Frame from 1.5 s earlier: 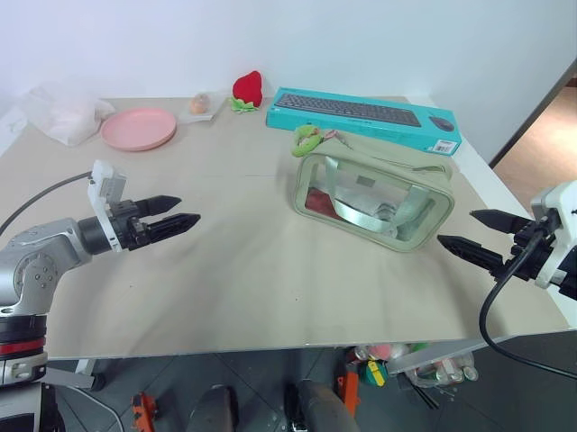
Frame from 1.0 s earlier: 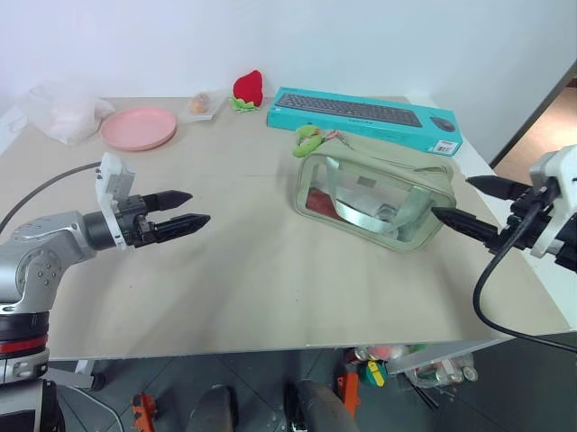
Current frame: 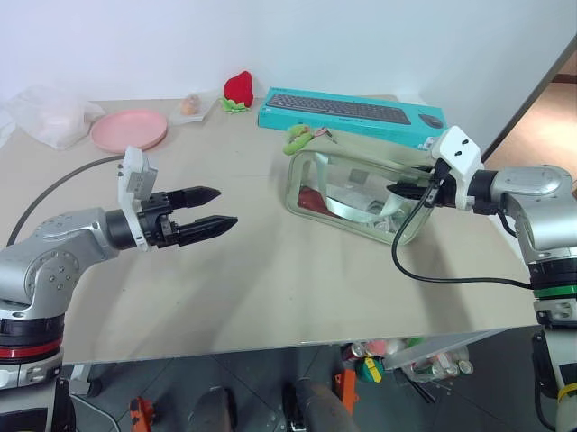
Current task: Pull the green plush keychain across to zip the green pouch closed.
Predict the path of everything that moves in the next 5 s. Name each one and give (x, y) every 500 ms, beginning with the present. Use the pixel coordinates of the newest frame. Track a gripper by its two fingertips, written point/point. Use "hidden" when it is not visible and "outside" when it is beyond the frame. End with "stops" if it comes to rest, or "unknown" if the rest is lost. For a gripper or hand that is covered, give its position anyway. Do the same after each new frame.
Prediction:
green pouch with clear window: (362, 186) (322, 197) (281, 208) (274, 212) (277, 213) stops
green plush keychain: (299, 139) (251, 160) (202, 182) (191, 186) (193, 186) (193, 186) (194, 185) (192, 185) (196, 156) (250, 158) (251, 176)
left gripper: (221, 193)/(238, 220) (189, 184)/(206, 206) (156, 176)/(175, 192) (150, 173)/(169, 188) (157, 173)/(174, 188) (182, 177)/(196, 199) (187, 177)/(198, 195) (185, 194)/(193, 200) (191, 172)/(197, 175) (240, 179)/(246, 182) (218, 190)/(225, 195)
right gripper: (406, 169)/(386, 187) (368, 179)/(349, 197) (329, 190)/(313, 206) (330, 194)/(318, 218) (345, 196)/(339, 229) (350, 201)/(338, 232) (348, 212)/(339, 222) stops

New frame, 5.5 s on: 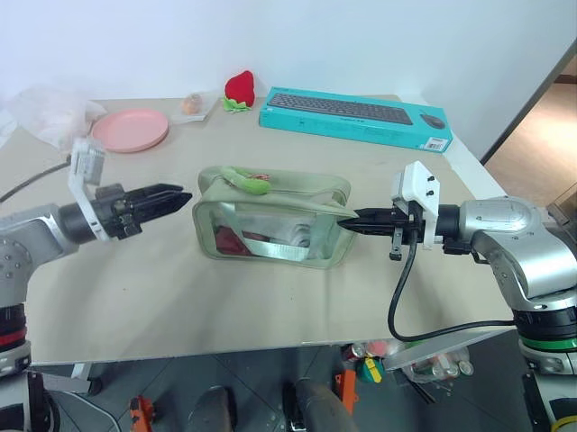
green pouch with clear window: (274, 217) (274, 218) (274, 221) (281, 222) (288, 221) stops
green plush keychain: (245, 181) (246, 185) (255, 182) (263, 184) (266, 187) (270, 187) (270, 186) (270, 183) (272, 183) (278, 181) (305, 175)
left gripper: (184, 188)/(193, 195) (203, 215)/(214, 223) (207, 214)/(215, 218) (213, 215)/(220, 219) (219, 216)/(226, 220) stops
right gripper: (345, 213)/(336, 223) (345, 213)/(335, 222) (348, 210)/(337, 227) (326, 141)/(316, 172) (271, 159)/(265, 189) (278, 149)/(271, 180) (268, 175)/(261, 203) (270, 180)/(263, 192) (268, 169)/(263, 187) (275, 167)/(269, 183) (306, 158)/(297, 168)

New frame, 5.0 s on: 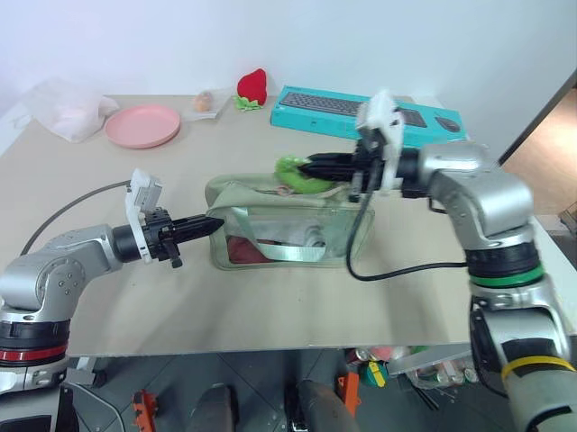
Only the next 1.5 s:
green pouch with clear window: (289, 221) (299, 227) stops
green plush keychain: (305, 175) (411, 210) (402, 242) hidden
left gripper: (218, 218)/(225, 221) (223, 223)/(231, 227) (222, 223)/(230, 226) (205, 208)/(216, 217)
right gripper: (306, 158)/(297, 168) (413, 196)/(406, 204) (393, 229)/(388, 235) (420, 203)/(402, 225)

